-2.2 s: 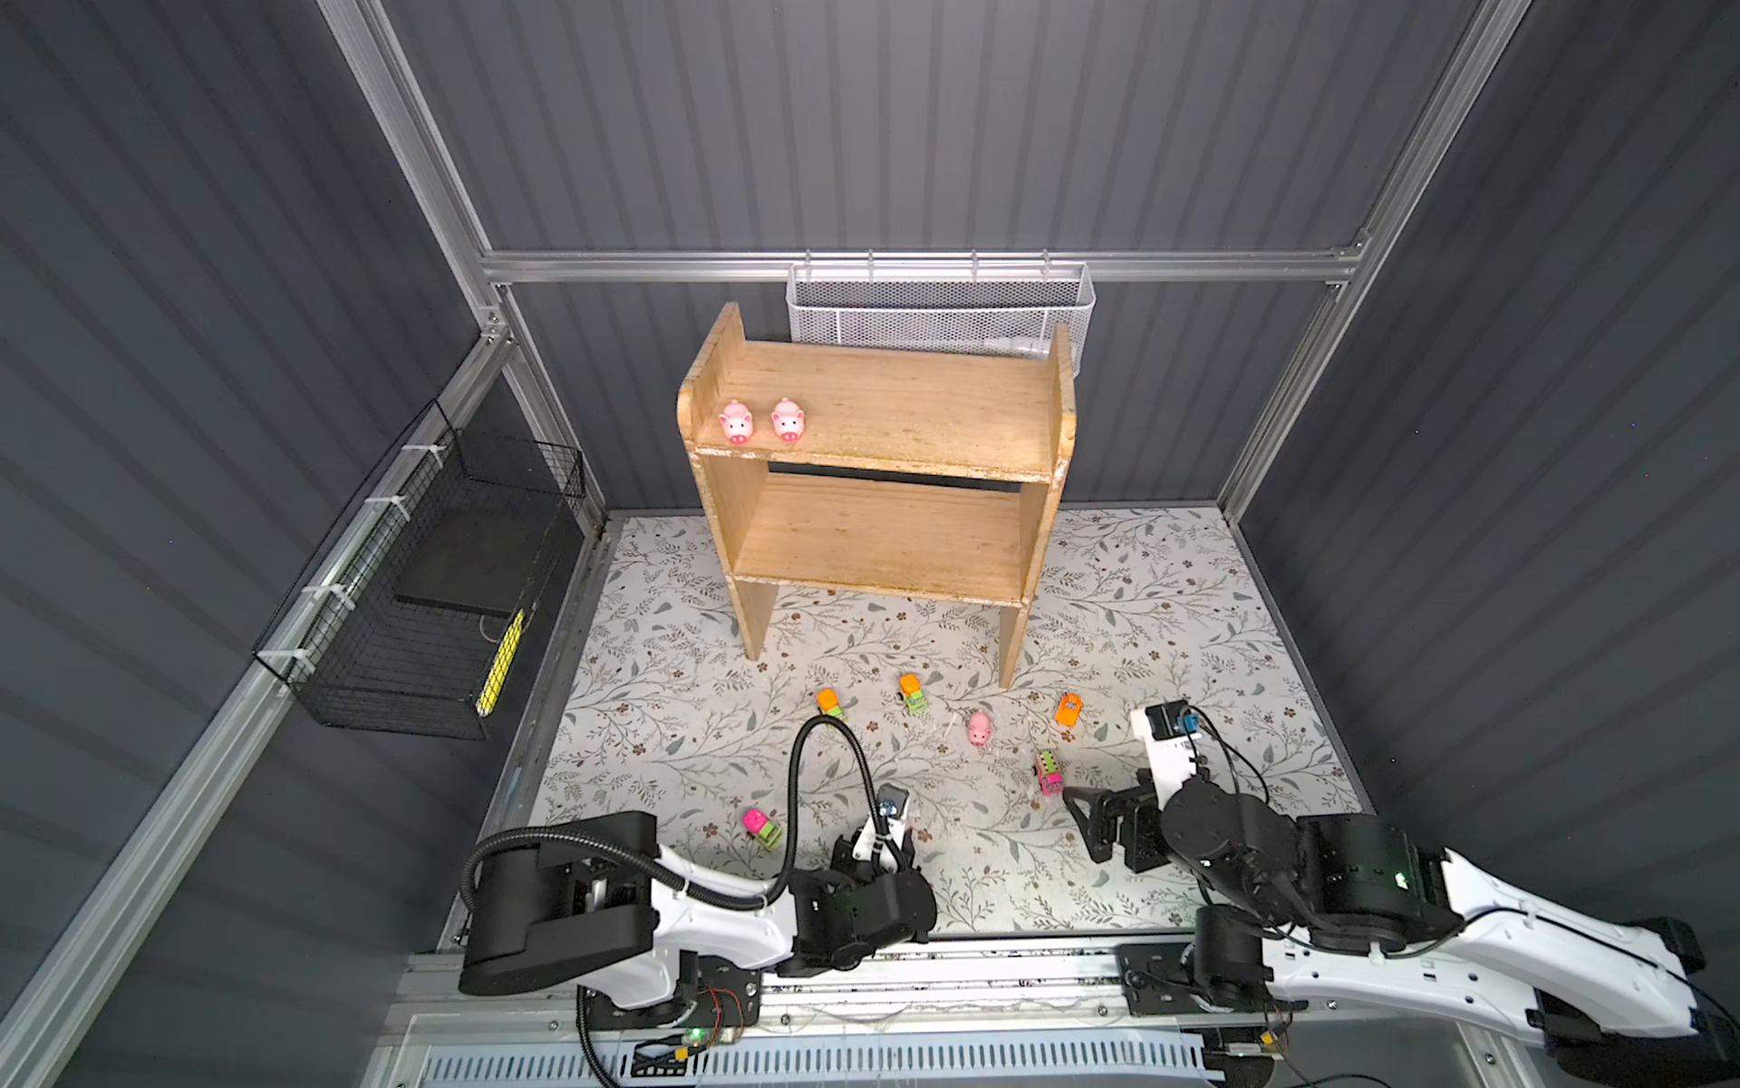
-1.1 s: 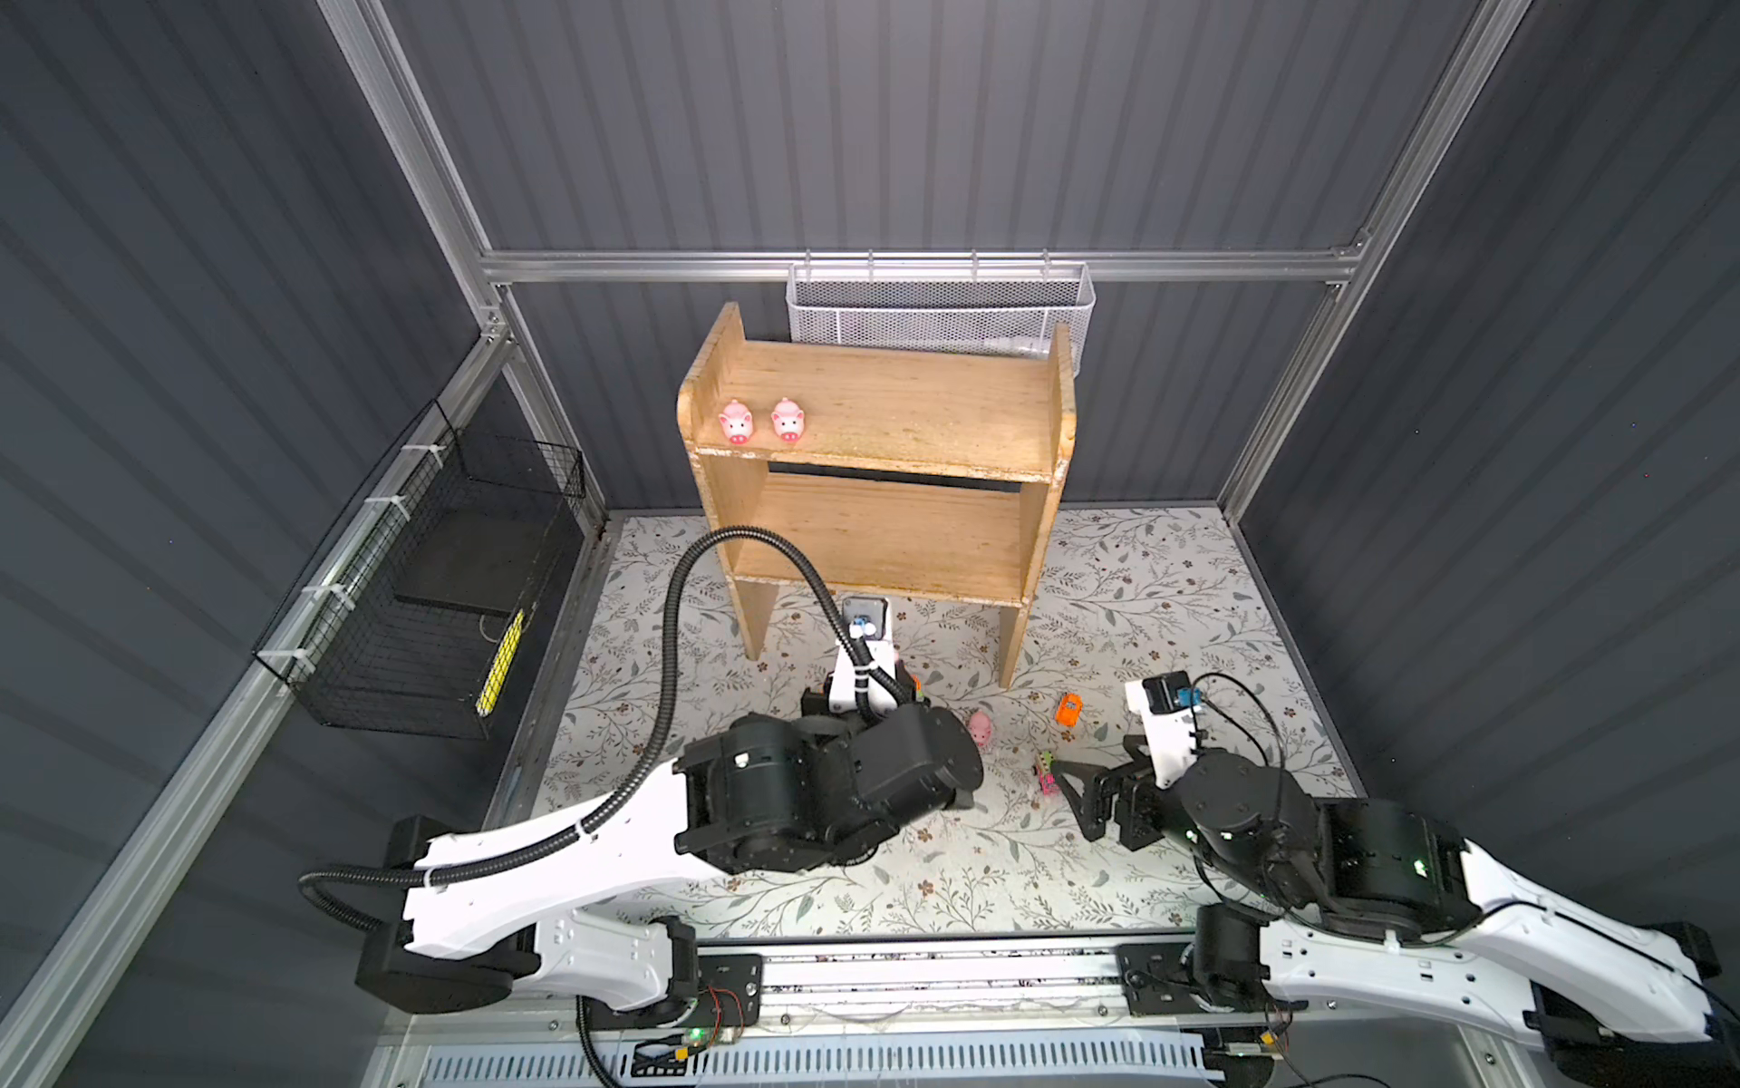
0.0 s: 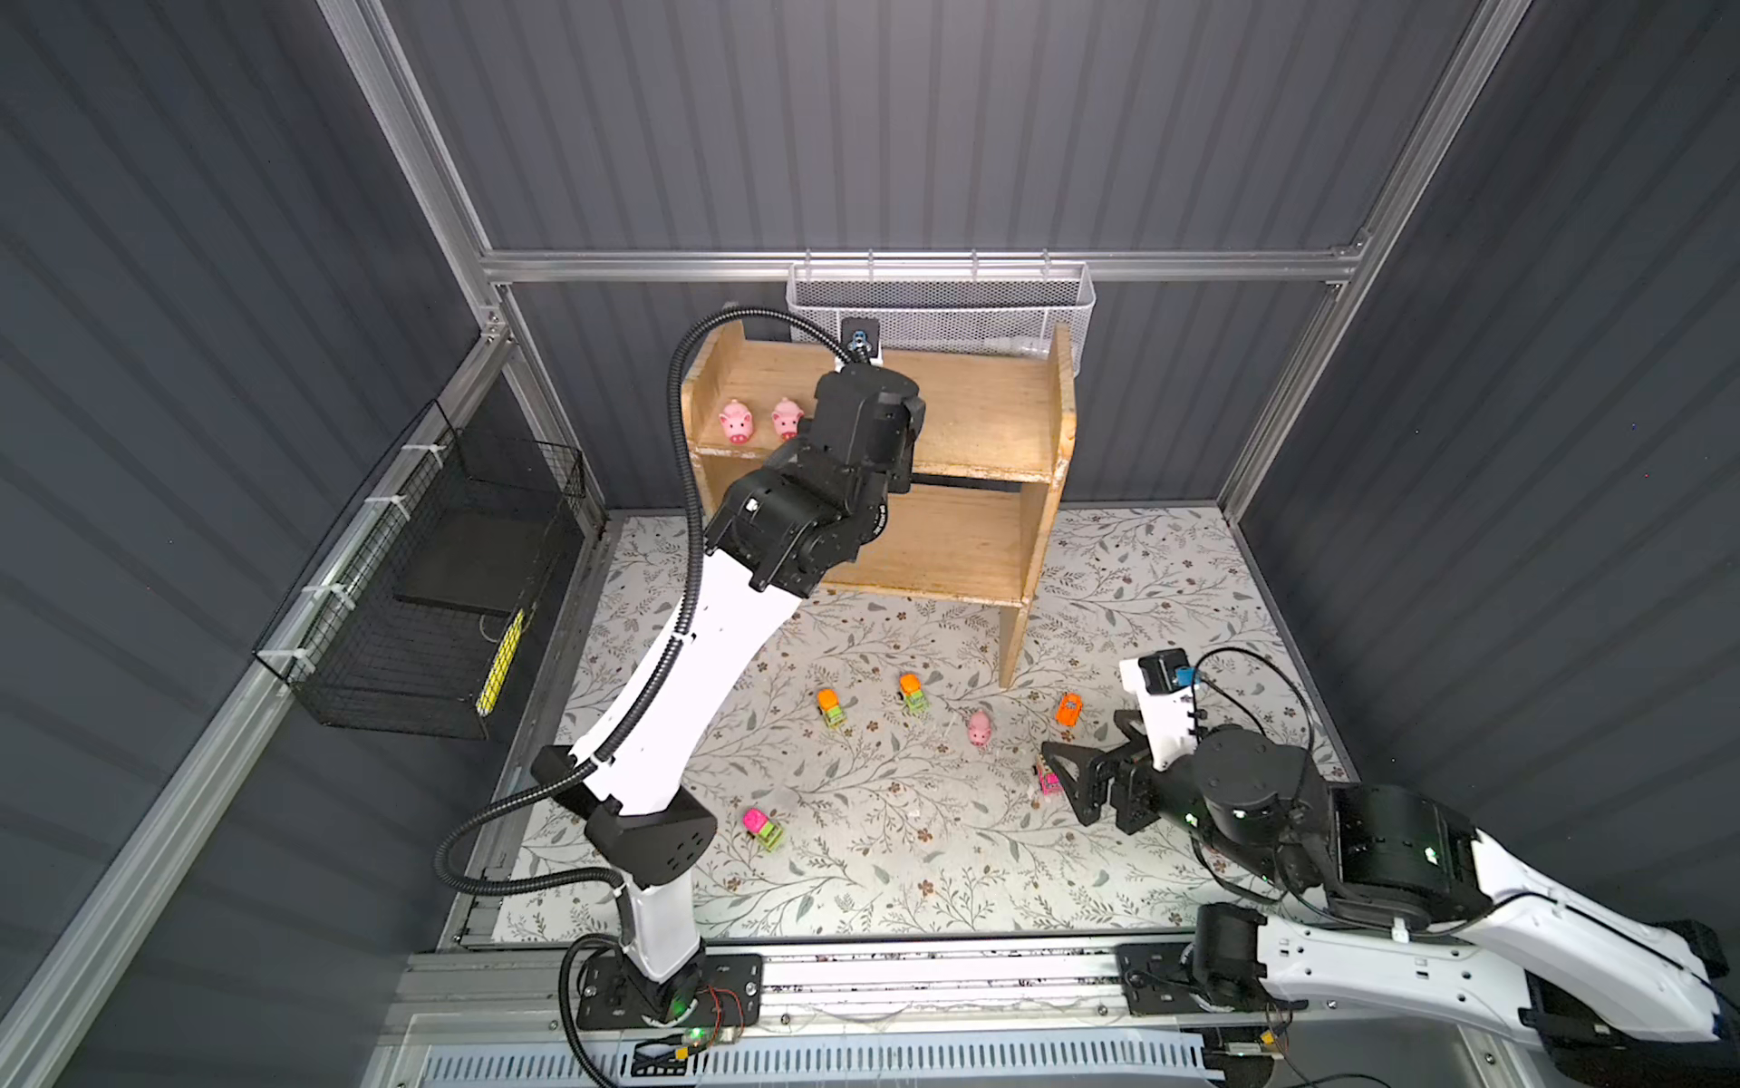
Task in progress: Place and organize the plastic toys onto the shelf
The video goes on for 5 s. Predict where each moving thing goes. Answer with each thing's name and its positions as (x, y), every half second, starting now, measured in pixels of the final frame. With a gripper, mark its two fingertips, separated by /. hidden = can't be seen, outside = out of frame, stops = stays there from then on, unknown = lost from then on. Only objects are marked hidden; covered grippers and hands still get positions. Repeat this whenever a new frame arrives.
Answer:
robot's left gripper: (850, 417)/(876, 419) (845, 402)/(871, 403) (843, 400)/(869, 402) (851, 409)/(877, 411) (844, 410)/(876, 412) (843, 408)/(882, 410) (839, 395)/(884, 397) (845, 399)/(890, 402) (813, 384)/(876, 386) (773, 500)/(849, 502) (801, 676)/(867, 679)
robot's right gripper: (1043, 748)/(1113, 717) (1038, 638)/(1113, 597) (999, 610)/(1076, 562) (1010, 609)/(1087, 563) (1019, 608)/(1096, 563) (1019, 606)/(1097, 563) (1020, 606)/(1097, 564) (1025, 610)/(1102, 568) (1060, 611)/(1135, 571) (1043, 662)/(1118, 627) (1046, 706)/(1119, 679)

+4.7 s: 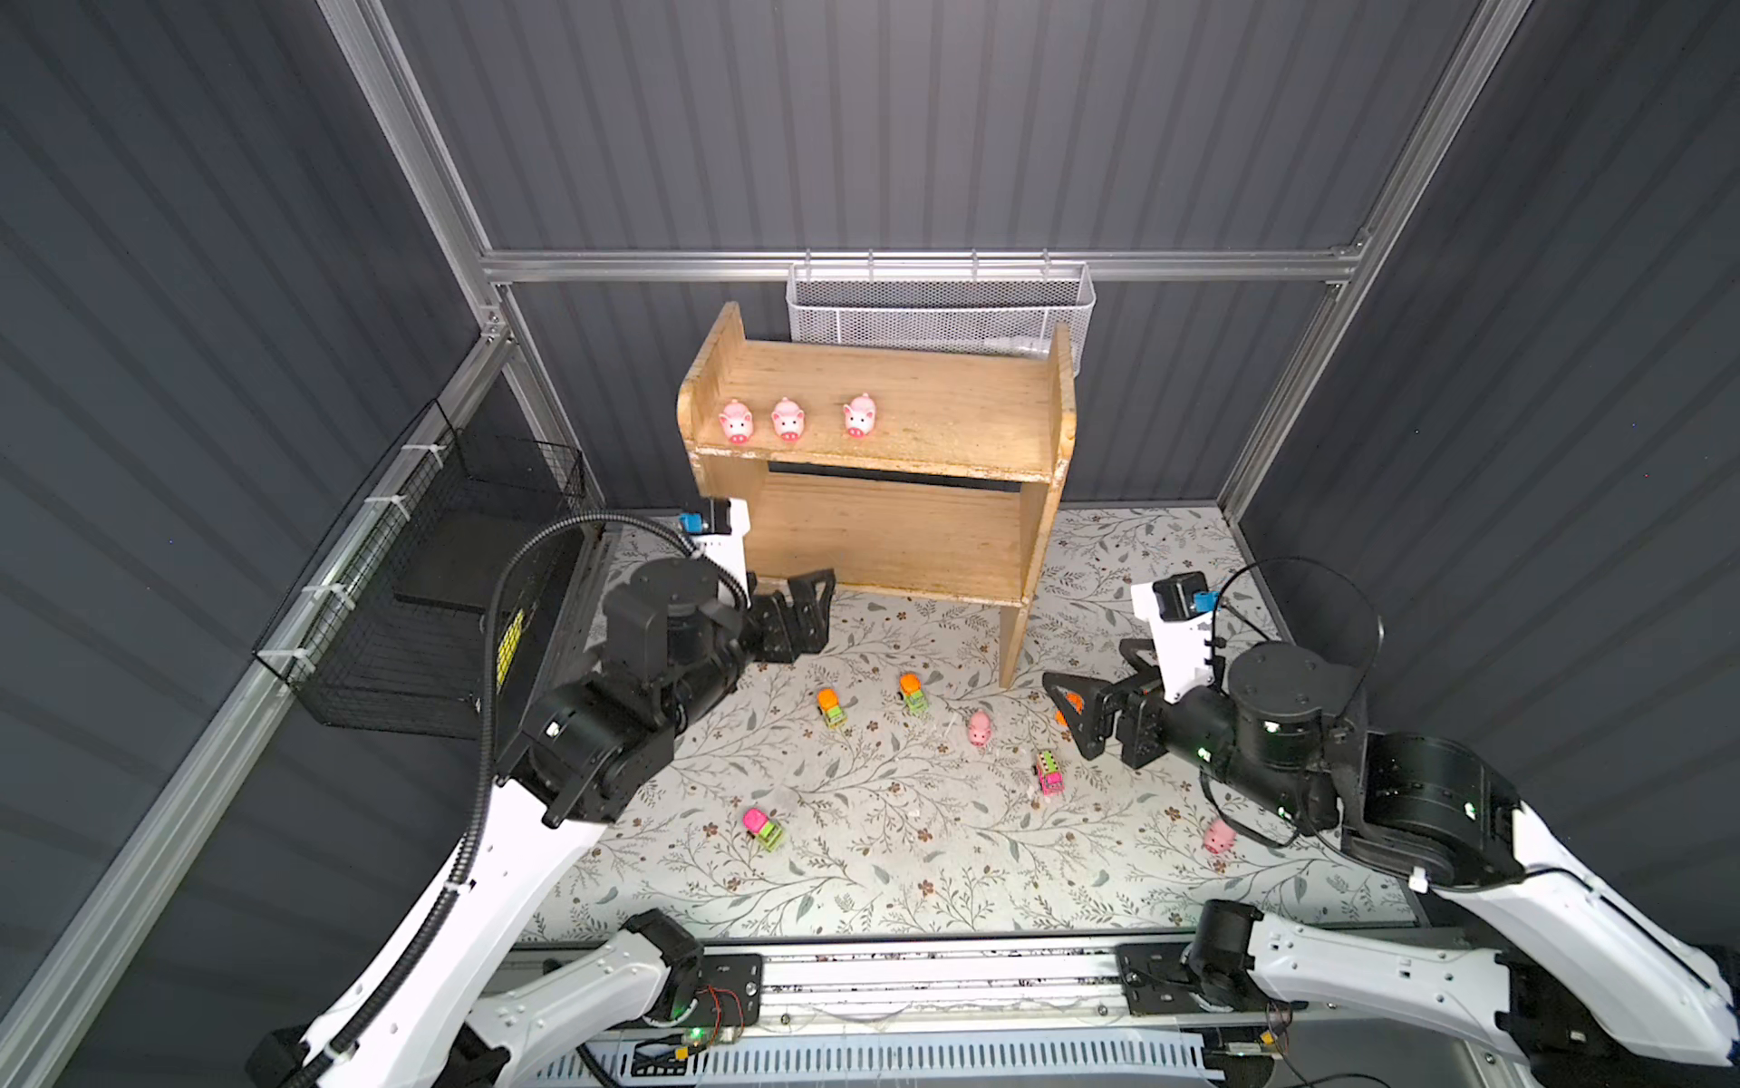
robot's left gripper: (764, 577)/(835, 577) (819, 712)/(882, 714) (903, 771)/(960, 783) (941, 759)/(993, 767) (950, 744)/(999, 754) (965, 724)/(1013, 734) (958, 717)/(998, 723) (964, 720)/(994, 725) (971, 722)/(988, 725) (968, 727)/(981, 730) (970, 695)/(985, 698)
robot's right gripper: (1045, 679)/(1118, 647) (1058, 719)/(1130, 698) (1079, 738)/(1153, 725) (1108, 743)/(1180, 733) (1098, 758)/(1171, 749) (1128, 760)/(1203, 759) (1130, 761)/(1204, 760) (1131, 761)/(1205, 761) (1136, 764)/(1209, 764) (1135, 767)/(1210, 766) (1124, 758)/(1200, 756)

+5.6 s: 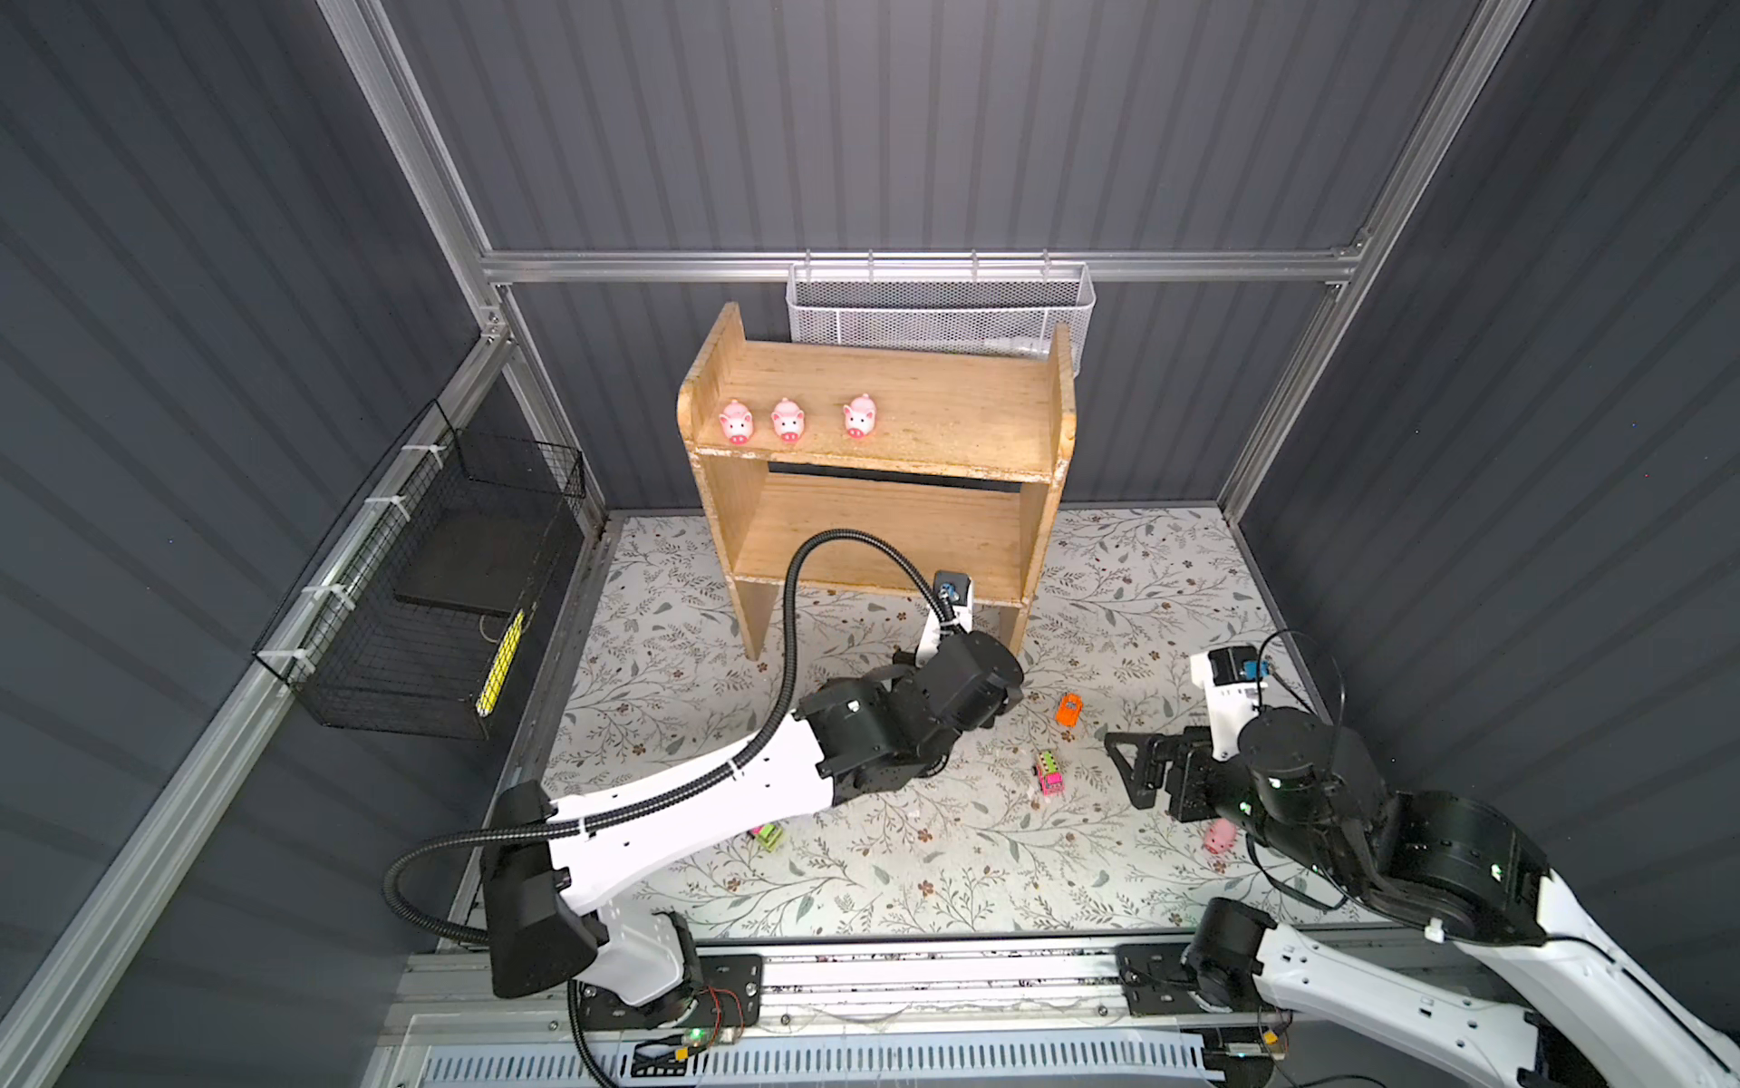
robot's left gripper: (957, 651)/(975, 654) (945, 541)/(967, 543) (940, 452)/(964, 454) (926, 427)/(953, 429) (912, 412)/(939, 414) (918, 418)/(947, 420) (911, 418)/(949, 421) (917, 419)/(954, 422) (924, 421)/(948, 424) (906, 413)/(932, 416) (903, 410)/(948, 414)
robot's right gripper: (1106, 739)/(1182, 733) (1093, 707)/(1168, 697) (1080, 639)/(1154, 622) (1100, 581)/(1177, 567) (1101, 565)/(1178, 558) (1095, 566)/(1169, 557) stops

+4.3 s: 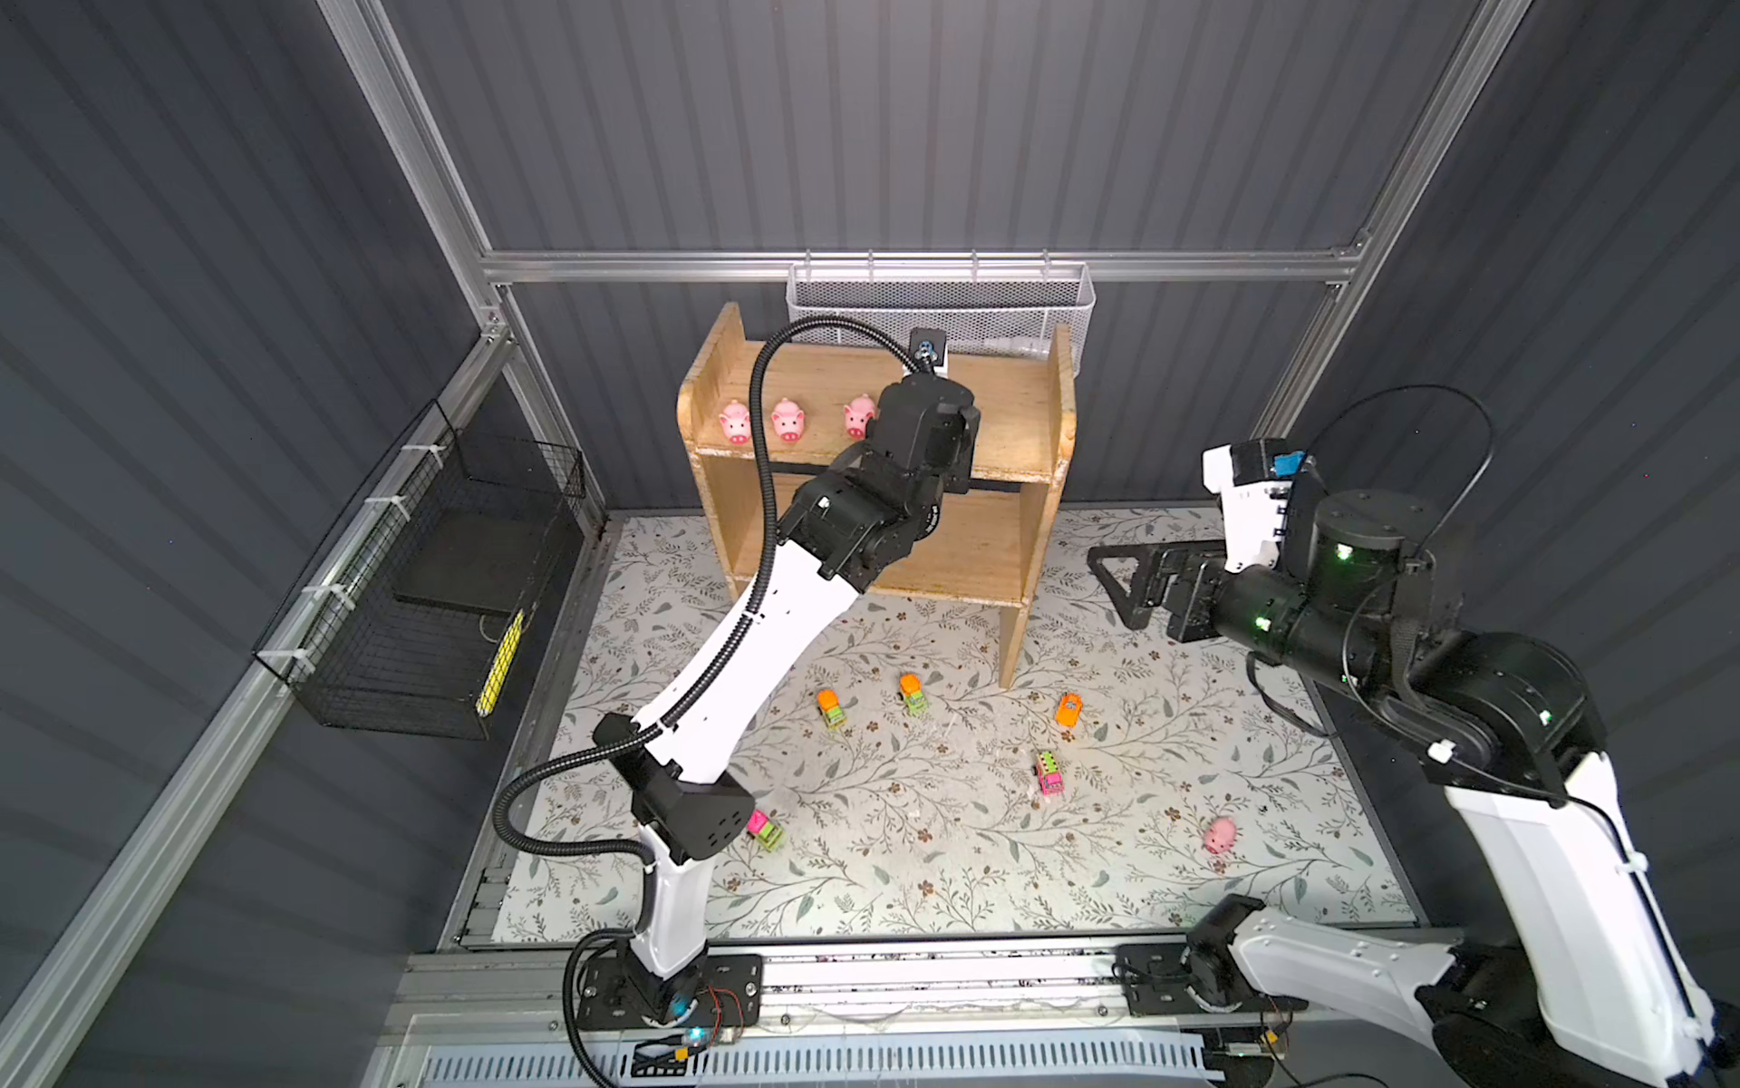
robot's left gripper: (914, 416)/(938, 419) (901, 408)/(942, 412) (899, 405)/(947, 409) (884, 388)/(942, 392) (853, 406)/(923, 410) (827, 552)/(898, 557) (802, 651)/(868, 652) (793, 669)/(865, 671) (738, 683)/(822, 686) (757, 655)/(844, 665) (803, 664)/(885, 674)
robot's right gripper: (1091, 557)/(1164, 551) (1088, 555)/(1161, 550) (1094, 555)/(1166, 551) (1100, 555)/(1172, 551) (1103, 584)/(1174, 580) (1095, 663)/(1163, 663) (1088, 705)/(1154, 708) (1088, 708)/(1155, 711) (1093, 710)/(1167, 717) (972, 703)/(1039, 695) (1025, 735)/(1098, 736)

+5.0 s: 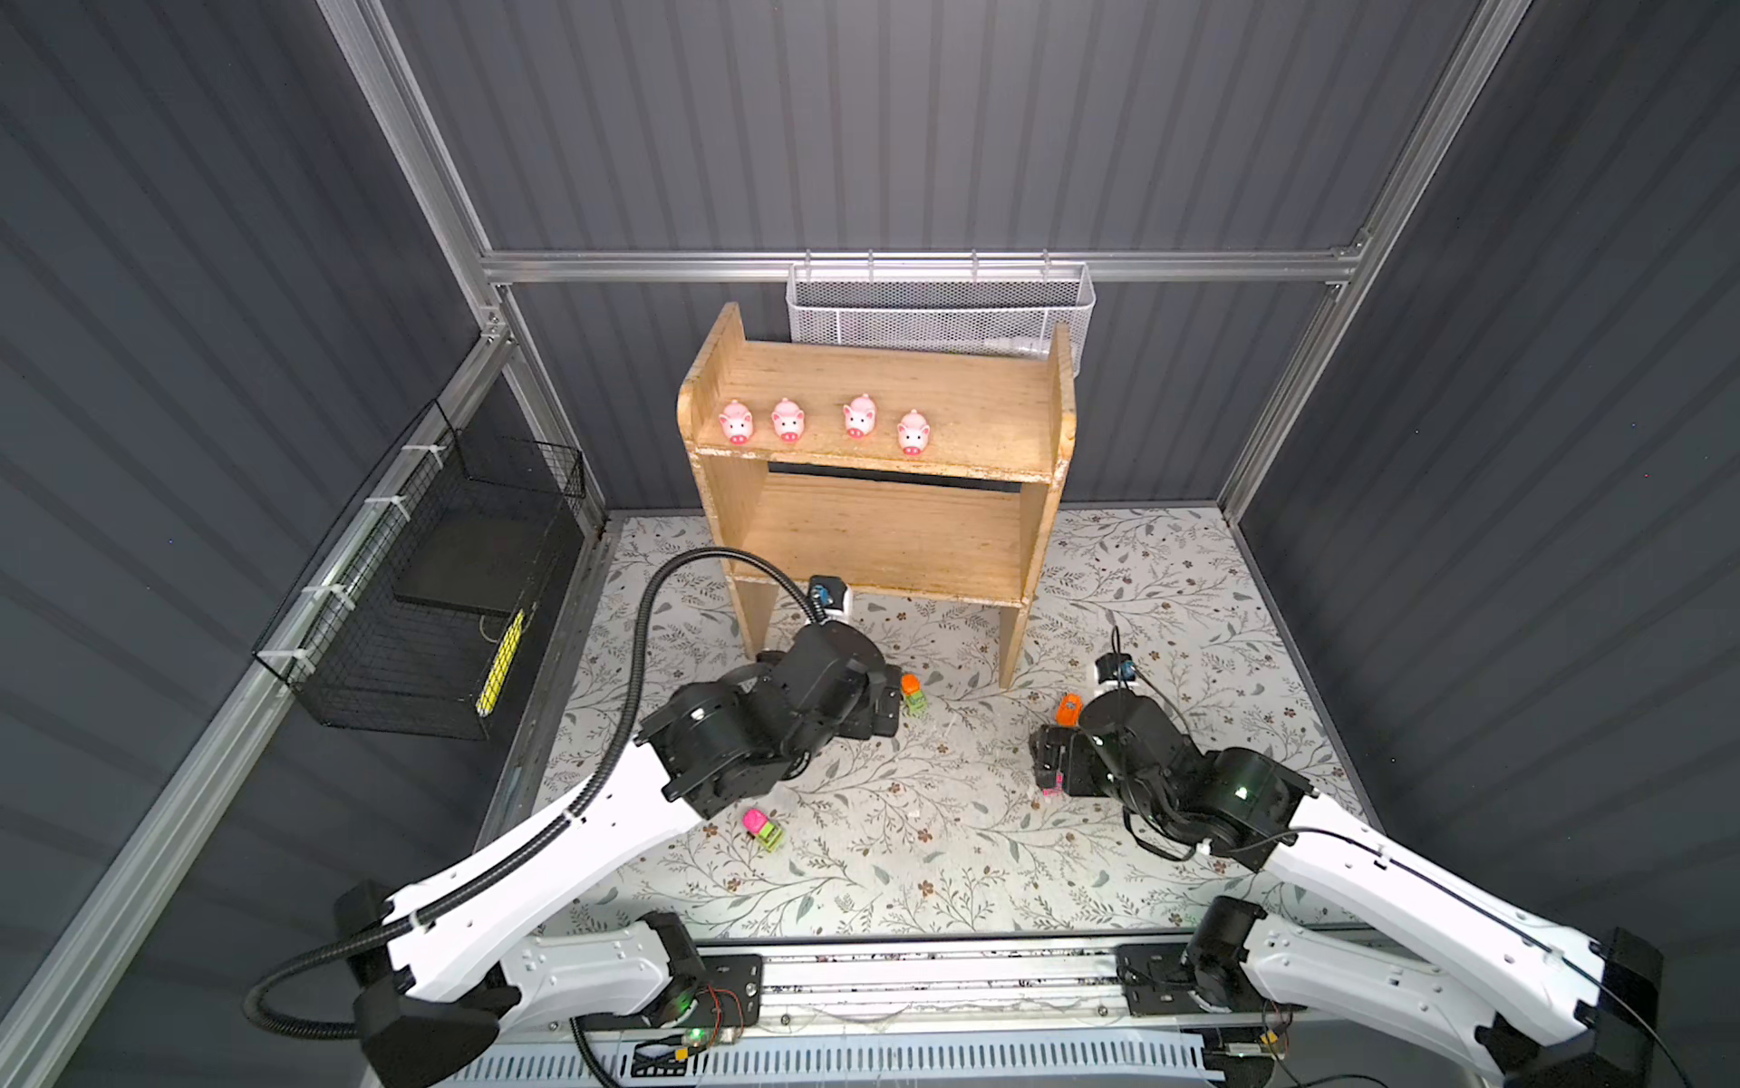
pink pig toy: hidden (1218, 835) hidden hidden hidden hidden hidden hidden (1193, 808) hidden hidden
robot's left gripper: (811, 666)/(893, 677) (861, 705)/(932, 725) (865, 712)/(933, 736) (905, 695)/(971, 721) (933, 676)/(1001, 700) (942, 670)/(1010, 693) (932, 676)/(1000, 701) (884, 693)/(952, 717) (835, 711)/(904, 727) (825, 709)/(894, 724) (813, 719)/(882, 733)
robot's right gripper: (1032, 740)/(1105, 742) (1110, 753)/(1188, 780) (1149, 763)/(1226, 808) (1172, 793)/(1236, 855) (1179, 794)/(1237, 859) (1183, 793)/(1237, 858) (1179, 792)/(1227, 844) (1184, 802)/(1216, 832) (1180, 797)/(1206, 821) (1175, 797)/(1194, 812) (1154, 791)/(1172, 802)

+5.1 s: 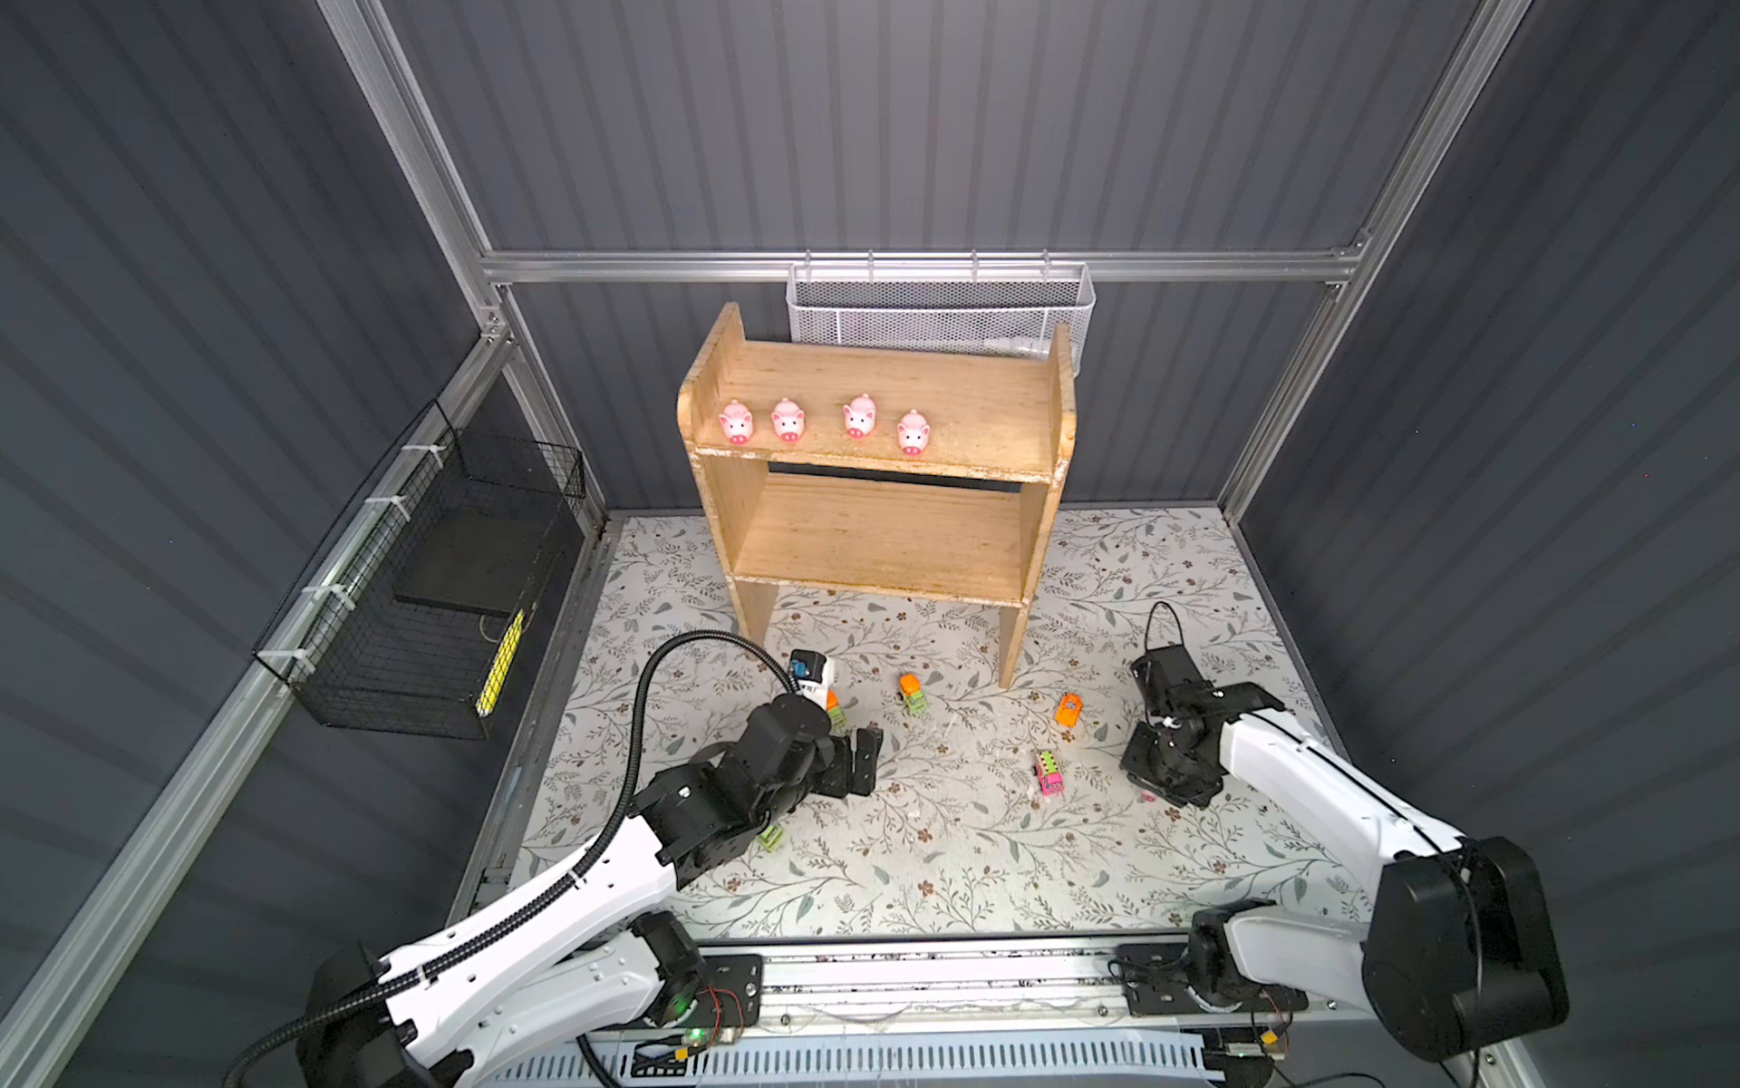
robot's left gripper: (811, 723)/(881, 736) (783, 755)/(852, 760) (763, 774)/(831, 774) (764, 782)/(833, 782) (776, 783)/(840, 780) (838, 803)/(904, 812) (911, 788)/(979, 792) (926, 784)/(980, 784) (933, 776)/(982, 777) (936, 763)/(973, 764) (935, 763)/(955, 764)
robot's right gripper: (1142, 781)/(1161, 790) (1019, 744)/(1039, 748) (958, 762)/(977, 764) (930, 760)/(967, 765) (952, 738)/(1003, 746) (1035, 782)/(1094, 792) (1096, 791)/(1162, 806) (1118, 794)/(1185, 811) stops

